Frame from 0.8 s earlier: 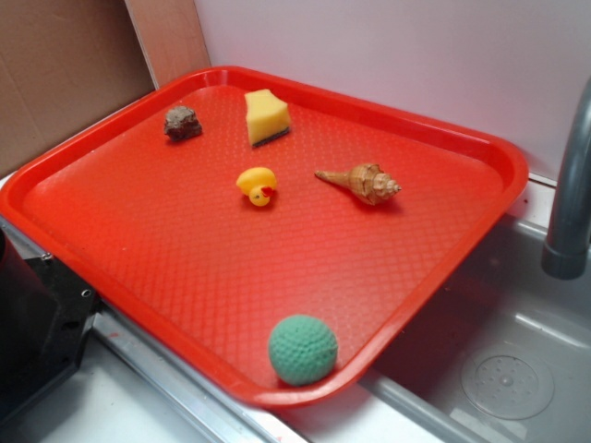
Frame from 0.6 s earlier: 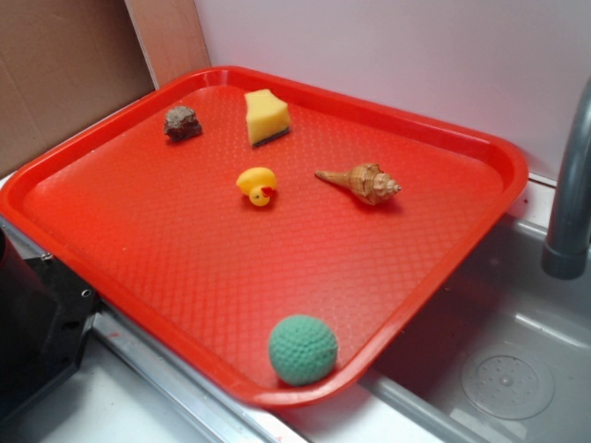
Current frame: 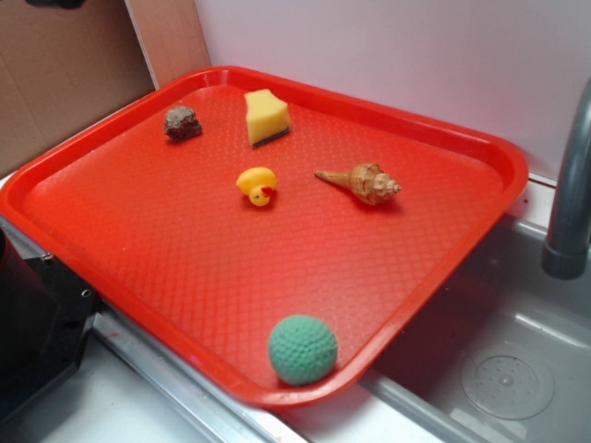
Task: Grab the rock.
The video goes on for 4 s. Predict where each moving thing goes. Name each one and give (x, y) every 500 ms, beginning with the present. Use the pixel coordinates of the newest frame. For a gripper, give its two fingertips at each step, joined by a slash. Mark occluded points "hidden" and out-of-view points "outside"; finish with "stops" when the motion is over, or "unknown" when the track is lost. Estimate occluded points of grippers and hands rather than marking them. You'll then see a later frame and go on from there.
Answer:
brown rock: (183, 124) (183, 124) (183, 124) (183, 124) (183, 124) (178, 120) (161, 106) hidden hidden
robot's right gripper: (17, 5)/(73, 10) (29, 41)/(105, 35) (79, 82)/(150, 77) (135, 105)/(196, 104) (170, 130)/(223, 131) (180, 135)/(216, 136) (154, 112)/(188, 116) (84, 25)/(119, 24) (49, 3)/(74, 3)

